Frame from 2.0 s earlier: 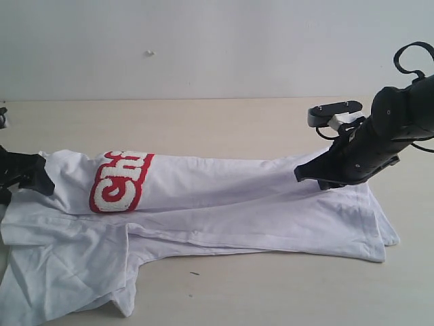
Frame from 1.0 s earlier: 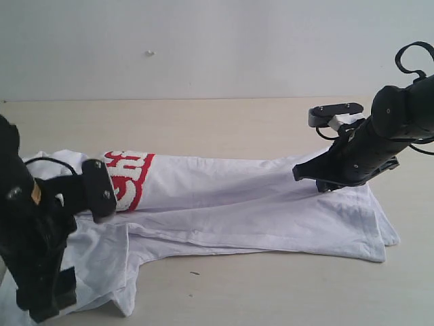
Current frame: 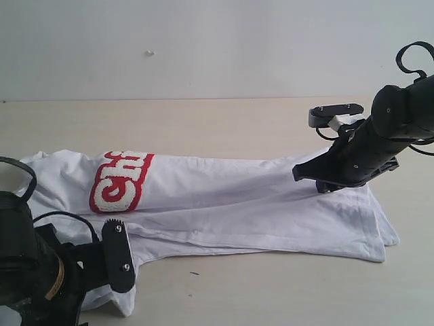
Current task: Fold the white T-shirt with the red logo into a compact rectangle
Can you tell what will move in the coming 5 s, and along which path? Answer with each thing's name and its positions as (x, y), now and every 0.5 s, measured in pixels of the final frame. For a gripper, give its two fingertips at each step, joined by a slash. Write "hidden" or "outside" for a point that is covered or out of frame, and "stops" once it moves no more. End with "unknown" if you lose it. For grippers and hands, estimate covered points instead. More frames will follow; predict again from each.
white T-shirt with red logo: (175, 217) (180, 214) (185, 210) (193, 205) (197, 203) (202, 194) (201, 199) stops
robot's left gripper: (72, 286)/outside (73, 291)/(74, 295) (72, 261)/(72, 264) (114, 164)/(114, 166) (127, 138)/(134, 177) (120, 111)/(135, 145) (114, 152)/(124, 163) (109, 125)/(130, 132) (97, 215)/(107, 231) (113, 231)/(114, 232) (106, 228)/(107, 228)

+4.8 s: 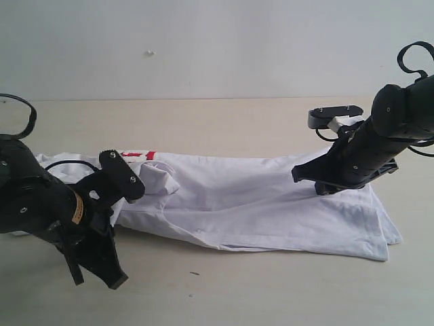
robot's left gripper: (110, 246)/(111, 246) (93, 198)/(94, 198) (91, 149)/(91, 149) (71, 121)/(71, 121) (96, 184)/(96, 184) (107, 121)/(107, 122) (95, 117)/(95, 117) (76, 200)/(76, 200) (113, 176)/(113, 177) (133, 188)/(133, 188) (137, 204)/(137, 204)

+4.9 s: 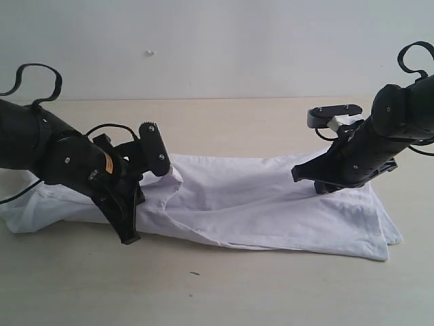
white T-shirt with red logo: (199, 199) (199, 196) (199, 196) (199, 196) (199, 196) (199, 195) (198, 195) (195, 199) (191, 203) (188, 207) (184, 210)
robot's left gripper: (140, 201)/(140, 201) (138, 177)/(138, 177) (166, 135)/(166, 136) (110, 176)/(110, 177) (124, 176)/(125, 177) (136, 139)/(136, 139) (113, 134)/(113, 134) (50, 238)/(50, 239) (85, 168)/(85, 168) (75, 249)/(75, 249) (95, 222)/(96, 222)
robot's right gripper: (314, 190)/(326, 189) (314, 190)/(326, 189) (314, 191)/(326, 190) (314, 191)/(326, 190) (314, 192)/(326, 190) (314, 192)/(326, 190) (315, 189)/(326, 187) (292, 186)/(303, 184) (231, 192)/(241, 189) (233, 196)/(238, 195) (235, 196)/(239, 195)

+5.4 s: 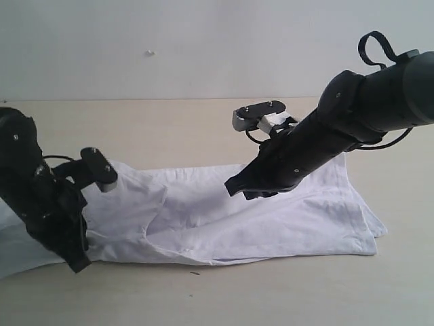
white T-shirt with red logo: (182, 213) (178, 215) (178, 215) (178, 215) (178, 215) (178, 215) (176, 212) (163, 192) (217, 202) (249, 208) (249, 207)
robot's left gripper: (83, 252)/(83, 252) (107, 206)/(107, 207) (98, 213)/(98, 214) outside/(11, 183) outside/(6, 200) (8, 223)/(38, 202) (34, 193)/(37, 189) (10, 122)/(14, 119) (230, 91)/(236, 89) (299, 177)/(342, 194) (230, 124)/(244, 130)
robot's right gripper: (242, 197)/(246, 195) (284, 194)/(286, 194) (287, 198)/(289, 198) (287, 198)/(289, 197) (287, 199)/(289, 198) (287, 199)/(289, 198) (287, 199)/(290, 199) (287, 164)/(289, 164) (317, 43)/(320, 43) (319, 38)/(323, 38) (318, 56)/(320, 56)

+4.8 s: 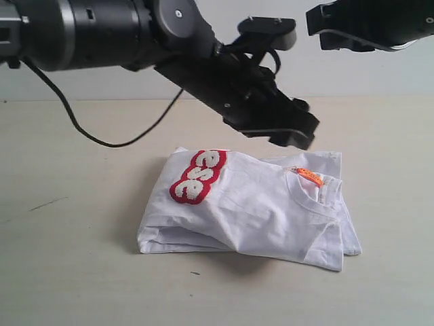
white T-shirt with red logo: (249, 207) (249, 207) (250, 208) (250, 208) (250, 208) (249, 208) (249, 208) (238, 192) (227, 177) stops
robot's left gripper: (278, 131)/(317, 147) (170, 141)/(171, 142) (179, 237)/(179, 237) (180, 208)/(180, 209) (178, 239)/(178, 239) (175, 214)/(176, 214) (129, 76)/(129, 76) (41, 21)/(41, 21) (40, 22)/(40, 22) outside outside
robot's right gripper: (320, 38)/(323, 38) (282, 141)/(283, 141) (316, 182)/(317, 182) (321, 171)/(322, 171) (270, 174)/(270, 174) (300, 199)/(300, 199) (237, 199)/(237, 199) (244, 182)/(244, 181) (237, 174)/(237, 174) (246, 81)/(246, 81) outside

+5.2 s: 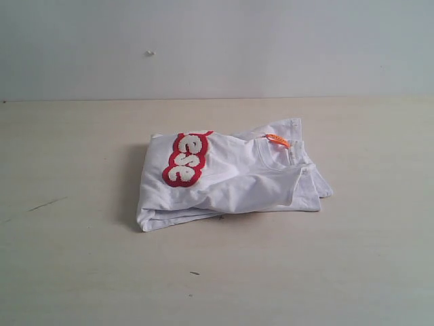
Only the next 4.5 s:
robot's left gripper: outside (136, 179)/(136, 179) (168, 209)/(168, 209) (158, 187)/(158, 187) (140, 68)/(140, 68) outside outside outside outside outside

